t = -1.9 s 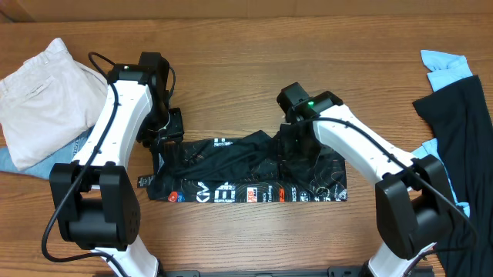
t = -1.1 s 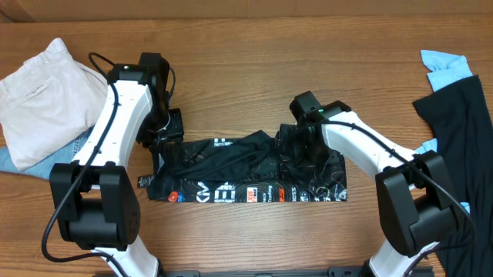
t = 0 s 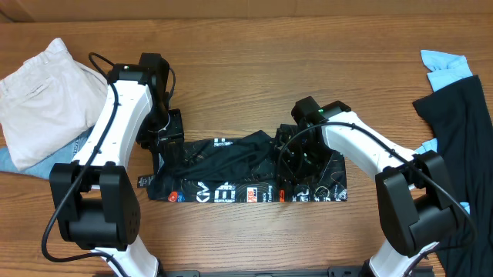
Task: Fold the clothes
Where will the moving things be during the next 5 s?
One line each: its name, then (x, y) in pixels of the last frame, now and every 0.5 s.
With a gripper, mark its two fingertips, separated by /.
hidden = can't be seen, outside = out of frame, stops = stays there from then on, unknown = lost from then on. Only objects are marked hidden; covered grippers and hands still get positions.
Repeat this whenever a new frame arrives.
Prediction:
black printed jersey: (250, 169) (250, 169) (250, 168) (251, 168) (252, 168) (245, 167) (213, 165) (213, 165) (222, 165) (227, 166) (231, 166)
robot's left gripper: (159, 148)/(178, 144) (151, 151)/(171, 148) (144, 169)/(167, 164) (155, 180)/(177, 173) (169, 173)/(171, 172) (168, 173)/(168, 173) (131, 154)/(131, 154) (131, 133)/(131, 133) (192, 136)/(192, 136) (218, 140)/(219, 140) (232, 143)/(232, 143)
robot's right gripper: (280, 190)/(289, 186) (281, 181)/(291, 178) (288, 176)/(302, 172) (288, 175)/(302, 172) (288, 176)/(302, 172) (290, 178)/(304, 174) (309, 155)/(325, 153) (325, 148)/(342, 148) stops

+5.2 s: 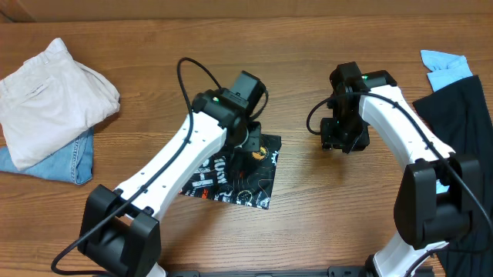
black printed jersey: (233, 166) (234, 167) (234, 167) (234, 167) (233, 167) (231, 166) (232, 171) (233, 176) (234, 182) stops
robot's left gripper: (243, 147)/(244, 147) (249, 152)/(249, 152) (254, 155)/(255, 155) (253, 159)/(265, 160) (246, 154)/(257, 155) (203, 108)/(212, 107) (192, 119)/(203, 118) (184, 148)/(195, 148) (182, 170)/(187, 170) (178, 150)/(193, 150) (194, 130)/(207, 129)
robot's right gripper: (326, 151)/(344, 151) (326, 151)/(344, 151) (326, 151)/(344, 151) (326, 151)/(344, 151) (325, 151)/(343, 151) (269, 165)/(282, 161) (246, 169)/(261, 161) (266, 191)/(283, 183) (293, 175)/(312, 167) (303, 179)/(323, 174) (289, 188)/(309, 185)

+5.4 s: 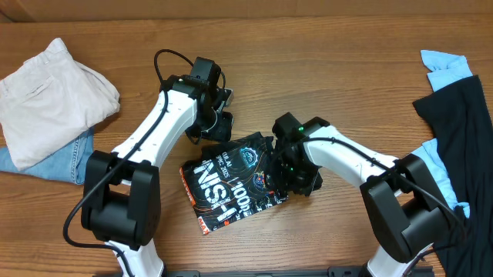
black printed jersey: (233, 182) (235, 181) (240, 178) (244, 179) (244, 180) (244, 181) (243, 182) (241, 182) (220, 166) (154, 123) (108, 113)
robot's left gripper: (211, 134)/(228, 137) (208, 151)/(222, 154) (208, 163)/(210, 163) (210, 172)/(210, 172) (204, 154)/(225, 152) (222, 122)/(248, 125) (229, 133)/(251, 137) (244, 147)/(244, 147) (210, 122)/(210, 122) (130, 85)/(130, 85) (76, 68)/(76, 68)
robot's right gripper: (281, 199)/(301, 194) (281, 176)/(301, 169) (292, 165)/(314, 158) (305, 175)/(329, 168) (307, 188)/(331, 181) stops

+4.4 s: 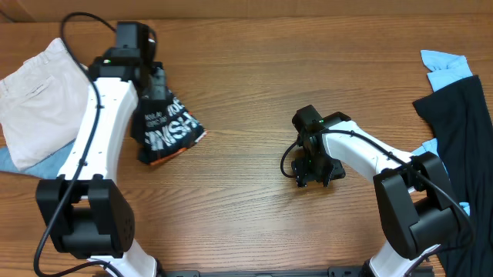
black printed jersey: (164, 125) (112, 114) (93, 110) (73, 106) (53, 102) (52, 102) (55, 102) (49, 105) stops
robot's left gripper: (145, 90)/(145, 90) (87, 74)/(88, 74) (18, 69)/(19, 69) (1, 84)/(1, 84) outside/(7, 95) outside (13, 95)/(13, 95) (4, 121)/(15, 107) outside/(6, 31) (144, 43)/(181, 41) (183, 77)/(220, 82)
robot's right gripper: (304, 186)/(328, 179) (304, 186)/(329, 180) (305, 187)/(330, 180) (307, 189)/(332, 182) (307, 189)/(333, 182) (309, 190)/(334, 183) (309, 191)/(335, 184) (310, 193)/(336, 186) (294, 181)/(327, 174) (276, 144)/(308, 140) (309, 107)/(344, 111)

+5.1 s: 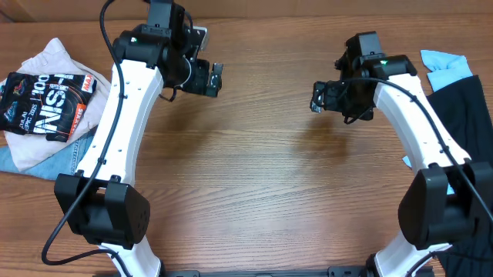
robot's left gripper: (181, 83)/(218, 87) (173, 118)/(211, 118) (158, 140)/(199, 141) (140, 155)/(183, 155) (143, 155)/(185, 155) (147, 158)/(188, 158) (151, 163)/(190, 163) (153, 167)/(191, 167) stops
robot's right gripper: (312, 108)/(347, 113) (324, 122)/(361, 128) (341, 160)/(379, 166) (345, 162)/(383, 168) (344, 162)/(382, 168) (344, 162)/(383, 168) (353, 160)/(394, 159) (341, 158)/(380, 150) (333, 165)/(373, 151) stops

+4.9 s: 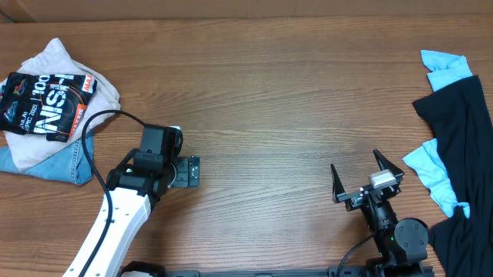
robot's left gripper: (153, 168)/(192, 168) (149, 162)/(189, 161) (142, 172)/(180, 169) (136, 162)/(176, 162) stops

